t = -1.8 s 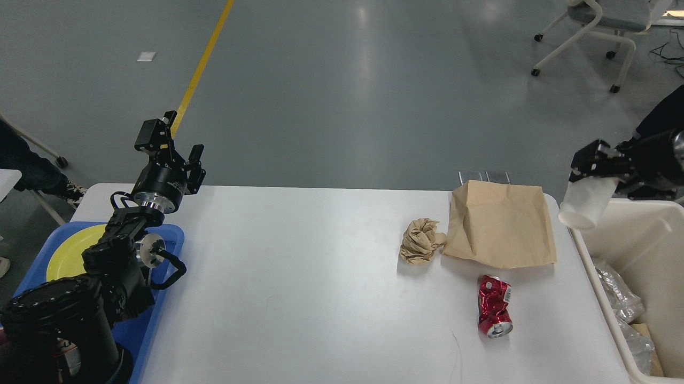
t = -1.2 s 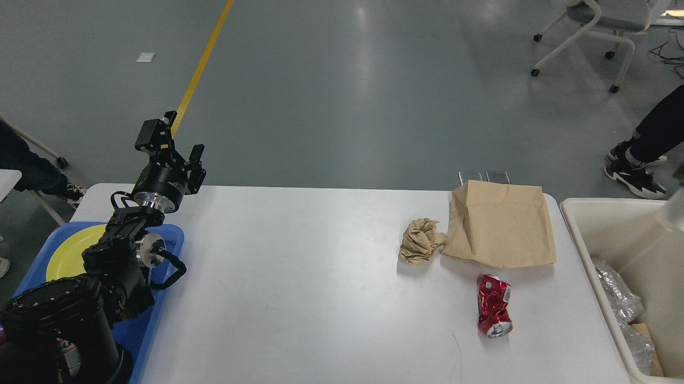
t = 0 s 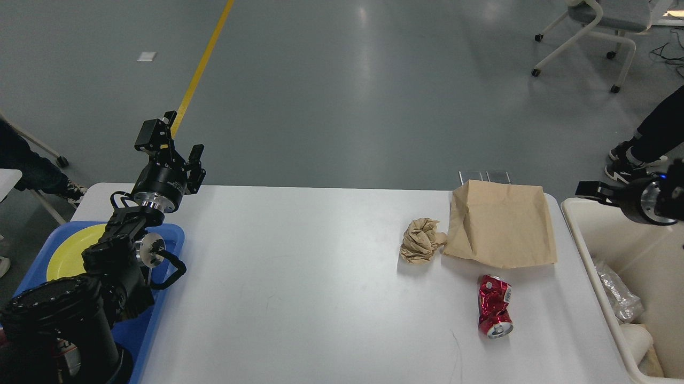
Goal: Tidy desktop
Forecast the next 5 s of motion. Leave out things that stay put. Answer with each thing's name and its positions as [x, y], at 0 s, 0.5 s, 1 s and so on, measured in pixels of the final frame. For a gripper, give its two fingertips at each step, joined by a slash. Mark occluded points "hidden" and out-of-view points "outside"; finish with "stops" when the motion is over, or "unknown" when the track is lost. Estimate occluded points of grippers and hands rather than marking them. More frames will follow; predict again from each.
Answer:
crushed red can: [495, 306] [495, 306] [495, 306] [495, 306] [499, 307] [507, 309] [560, 200] [608, 144] hidden hidden hidden
robot's right gripper: [581, 189]/[628, 202] [521, 210]/[575, 218] [484, 294]/[527, 303] [484, 297]/[526, 304] [485, 301]/[521, 307] [500, 310]/[500, 310] [542, 246]/[542, 246] [593, 134]/[593, 134] [675, 231]/outside [635, 239]/[677, 265] [515, 160]/[562, 166]

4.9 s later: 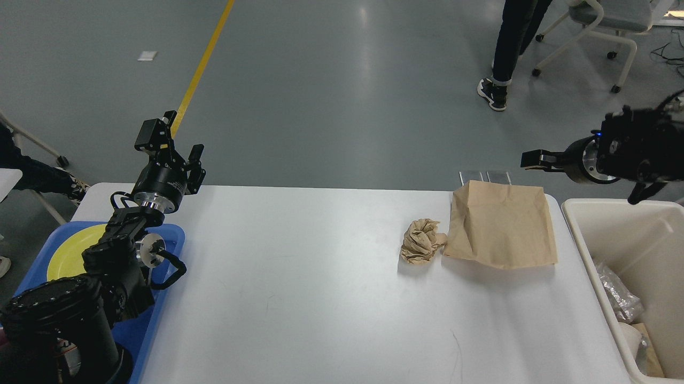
crumpled brown paper ball: [422, 241] [422, 241] [422, 241] [423, 241] [425, 240] [427, 239] [465, 184] [577, 153] hidden [652, 343] [653, 346]
robot's right gripper: [527, 162]/[574, 168] [484, 162]/[536, 164] [410, 214]/[450, 217] [408, 235]/[446, 236] [427, 244]/[439, 244] [427, 250]/[427, 250] [458, 208]/[458, 208] [558, 131]/[558, 131] outside [666, 272]/outside [525, 176]/[573, 181]

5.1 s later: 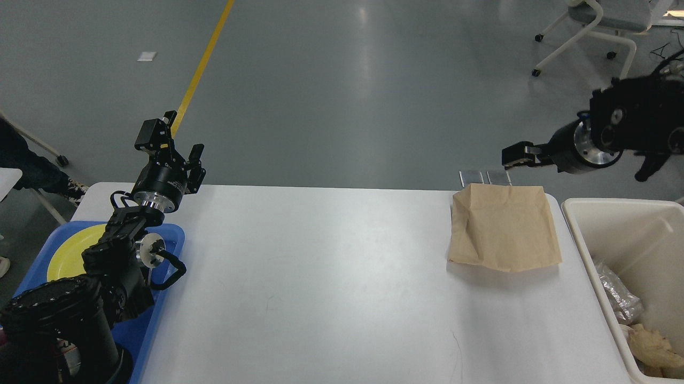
flat brown paper bag: [503, 227] [503, 227] [503, 227] [503, 227] [503, 227] [500, 233] [504, 231] [508, 192] [574, 107] [609, 196] [635, 282]
robot's right gripper: [510, 166]/[558, 169] [467, 219]/[510, 214] [477, 217]/[519, 210] [472, 219]/[514, 213] [474, 230]/[515, 225] [483, 242]/[487, 242] [494, 250]/[494, 250] [512, 189]/[512, 189] [571, 119]/[571, 119] [679, 207]/outside [678, 228]/outside

